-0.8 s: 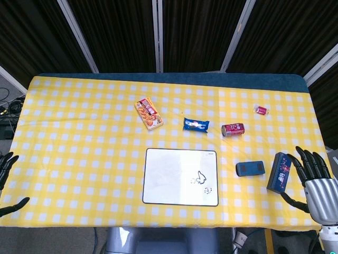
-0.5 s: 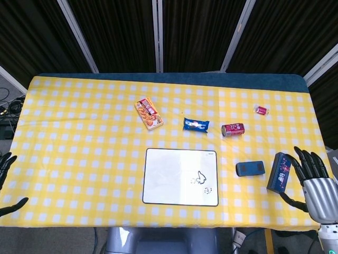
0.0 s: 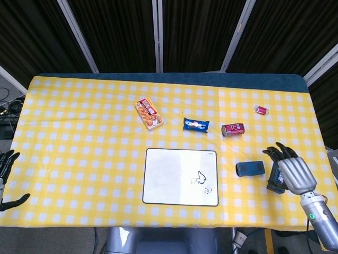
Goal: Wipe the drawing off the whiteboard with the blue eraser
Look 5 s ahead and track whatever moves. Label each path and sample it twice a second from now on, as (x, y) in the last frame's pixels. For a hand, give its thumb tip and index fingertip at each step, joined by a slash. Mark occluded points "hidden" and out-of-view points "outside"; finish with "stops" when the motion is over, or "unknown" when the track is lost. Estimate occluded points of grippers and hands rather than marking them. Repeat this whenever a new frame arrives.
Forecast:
blue eraser: (250, 169) (250, 169) (250, 169) (248, 168) (233, 165) (208, 164) (193, 170) (200, 186) (203, 184) (205, 170) (206, 185)
right robot hand: (268, 182)/(263, 151) (259, 180)/(252, 156) (253, 178)/(244, 160) (253, 175)/(246, 158) (236, 173)/(231, 155) (213, 171)/(205, 154) (199, 176)/(187, 160) (207, 192)/(192, 176) (210, 190)/(195, 175) (211, 176)/(198, 161) (213, 190)/(198, 176)

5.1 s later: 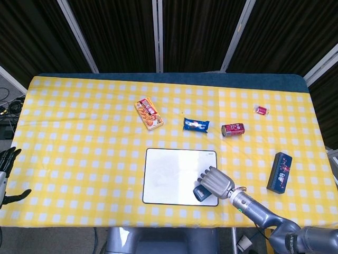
blue eraser: (206, 189) (211, 198) (203, 178) (203, 184) (209, 201) (207, 187) (205, 168) (215, 183) (221, 191) (228, 172) (232, 160)
right robot hand: (213, 194)/(198, 180) (217, 204)/(201, 189) (210, 184)/(196, 169) (209, 189)/(194, 175) (216, 205)/(200, 193) (213, 192)/(199, 178) (211, 174)/(198, 159) (221, 189)/(207, 175) (228, 197)/(213, 182) (236, 182)/(222, 160) (245, 174)/(234, 145)

